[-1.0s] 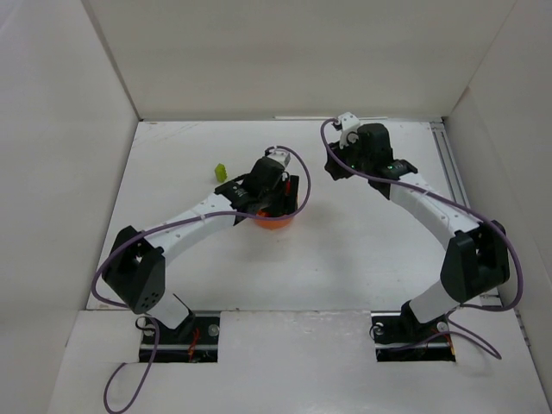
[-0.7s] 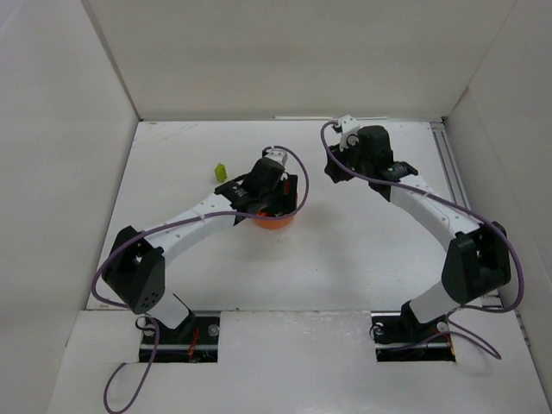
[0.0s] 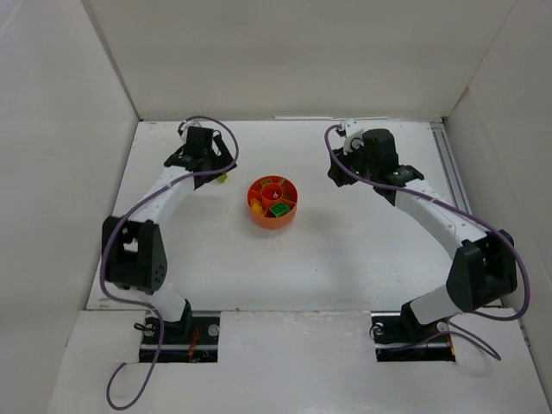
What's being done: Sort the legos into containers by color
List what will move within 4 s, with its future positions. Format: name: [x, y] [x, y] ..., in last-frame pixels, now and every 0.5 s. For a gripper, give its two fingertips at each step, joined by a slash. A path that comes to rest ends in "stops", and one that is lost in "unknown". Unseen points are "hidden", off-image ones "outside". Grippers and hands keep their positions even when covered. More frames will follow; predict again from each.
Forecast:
lime green lego brick: [221, 173] hidden hidden hidden hidden hidden hidden hidden [260, 184]
robot's left gripper: [207, 178]/[230, 166] [208, 174]/[231, 171] [219, 176]/[232, 177] [223, 175]/[229, 176] [233, 160]/[238, 160] [258, 175]/[263, 176] [253, 183]/[265, 183] [243, 176]/[273, 177] [175, 185]/[201, 164]
robot's right gripper: [328, 173]/[340, 167] [334, 176]/[346, 170] [334, 177]/[344, 172] [332, 178]/[342, 173] [330, 179]/[339, 173] [330, 179]/[339, 174] [331, 181]/[340, 176] [332, 184]/[348, 174] [354, 174]/[382, 166]

